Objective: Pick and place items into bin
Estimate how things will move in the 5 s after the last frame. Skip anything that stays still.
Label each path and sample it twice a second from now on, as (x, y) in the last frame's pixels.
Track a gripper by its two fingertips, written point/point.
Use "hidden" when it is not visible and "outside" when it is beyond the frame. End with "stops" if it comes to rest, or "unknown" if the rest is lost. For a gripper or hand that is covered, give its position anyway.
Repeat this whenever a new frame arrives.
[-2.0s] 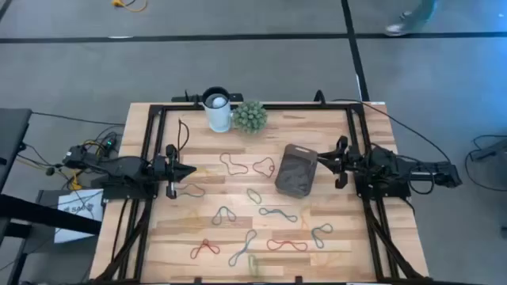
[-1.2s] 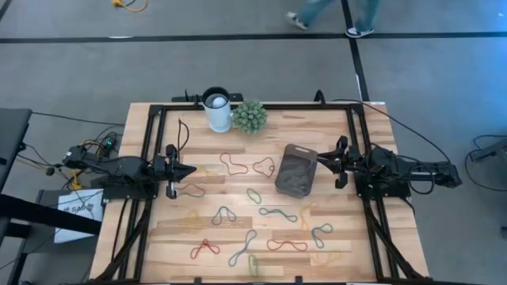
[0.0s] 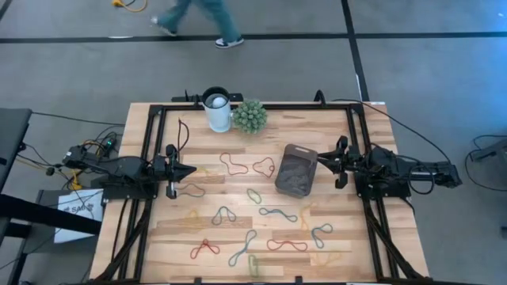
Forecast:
robot's left gripper: (197, 170)/(197, 170) (197, 170)/(197, 170) (197, 173)/(197, 173) (196, 181)/(196, 181) (196, 191)/(196, 191) (199, 179)/(198, 181) (200, 171)/(199, 177) (201, 168)/(202, 174) (200, 161)/(201, 167) (198, 157)/(200, 162) (196, 153)/(198, 158)
robot's right gripper: (317, 159)/(317, 155) (317, 159)/(317, 155) (317, 159)/(317, 155) (317, 159)/(317, 155) (317, 159)/(317, 155) (317, 159)/(317, 155) (317, 159)/(317, 155) (317, 158)/(317, 155) (319, 151)/(320, 148) (323, 154)/(323, 150) (321, 219)/(321, 216)

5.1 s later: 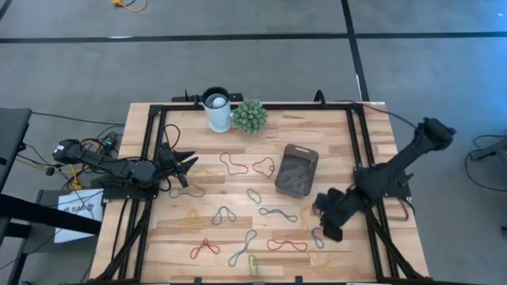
robot's right gripper: (320, 225)/(321, 221) (318, 229)/(319, 226) (319, 229)/(319, 226) (320, 230)/(321, 229) (313, 228)/(313, 228) (300, 186)/(300, 186) (307, 144)/(307, 144) (309, 136)/(309, 136) (310, 150)/(310, 150) (301, 153)/(302, 151) (301, 162)/(302, 158)

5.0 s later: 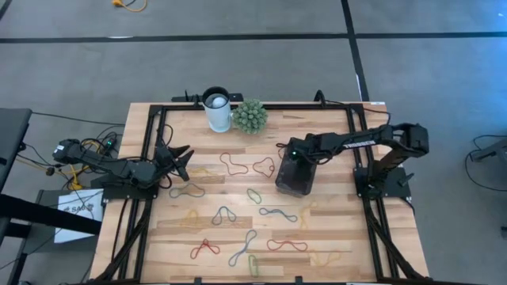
blue rubber band: (278, 215) (278, 215) (278, 215) (278, 215) (278, 215) hidden hidden (273, 219) (273, 219) (306, 158) (296, 154)
robot's right gripper: (301, 162)/(302, 158) (304, 161)/(305, 156) (289, 193)/(288, 188) (281, 221)/(280, 217) (277, 214)/(277, 209) (277, 212)/(277, 208) (277, 214)/(278, 210) (272, 218)/(272, 217) (287, 196)/(287, 196) (315, 142)/(315, 142) (303, 154)/(303, 154)

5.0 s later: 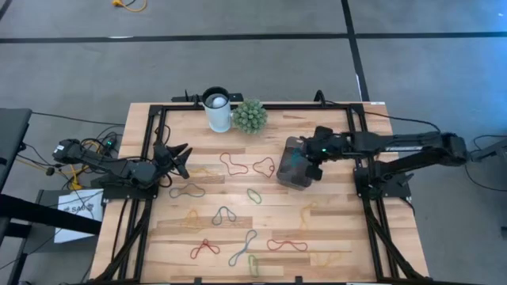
robot's left gripper: (188, 144)/(192, 148) (188, 144)/(192, 148) (188, 144)/(192, 148) (193, 147)/(196, 151) (196, 151)/(197, 157) (216, 164)/(218, 170) (193, 158)/(196, 164) (199, 182)/(200, 187) (199, 191)/(201, 197) (198, 192)/(201, 197) (209, 194)/(209, 194)
robot's right gripper: (303, 154)/(303, 154) (302, 155)/(302, 155) (303, 159)/(303, 156) (301, 154)/(302, 149) (302, 164)/(303, 159) (312, 166)/(314, 160) (315, 156)/(318, 151) (313, 161)/(316, 157) (310, 160)/(313, 156) stops

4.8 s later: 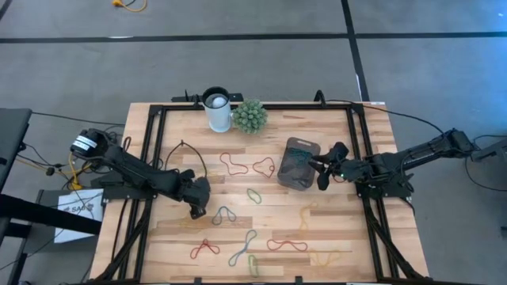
blue rubber band: hidden hidden (273, 159) (294, 157) (300, 157) stops
robot's left gripper: (203, 196)/(203, 196) (231, 180)/(231, 180) (272, 157)/(272, 157) (297, 150)/(297, 150) (306, 157)/(306, 157) (307, 153)/(307, 153) (296, 155)/(296, 155) (292, 149)/(291, 153) (244, 133)/(243, 138) (206, 116)/(208, 122) (216, 163)/(216, 168)
robot's right gripper: (308, 162)/(311, 157) (308, 162)/(311, 157) (308, 157)/(311, 153) (319, 141)/(323, 138) (320, 141)/(324, 137) (320, 141)/(325, 138) (320, 142)/(324, 138) (320, 142)/(324, 138) (316, 147)/(319, 144) (299, 175)/(299, 170) (283, 183)/(283, 177)

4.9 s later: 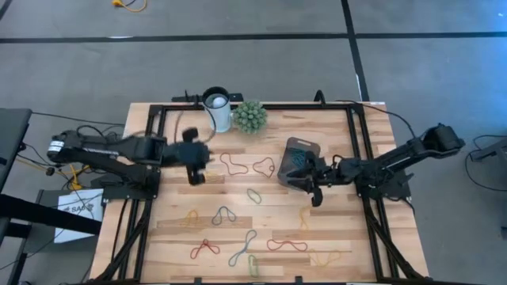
robot's left gripper: (213, 154)/(214, 160) (215, 171)/(216, 176) (214, 177)/(215, 182) (213, 182)/(214, 188) stops
robot's right gripper: (287, 181)/(286, 176) (261, 208)/(259, 202) (236, 219)/(235, 213) (232, 214)/(232, 208) (231, 214)/(231, 208) (234, 213)/(234, 210) (240, 195)/(240, 195) (283, 158)/(283, 158) (306, 150)/(306, 150) (308, 156)/(308, 156) (298, 166)/(300, 163)

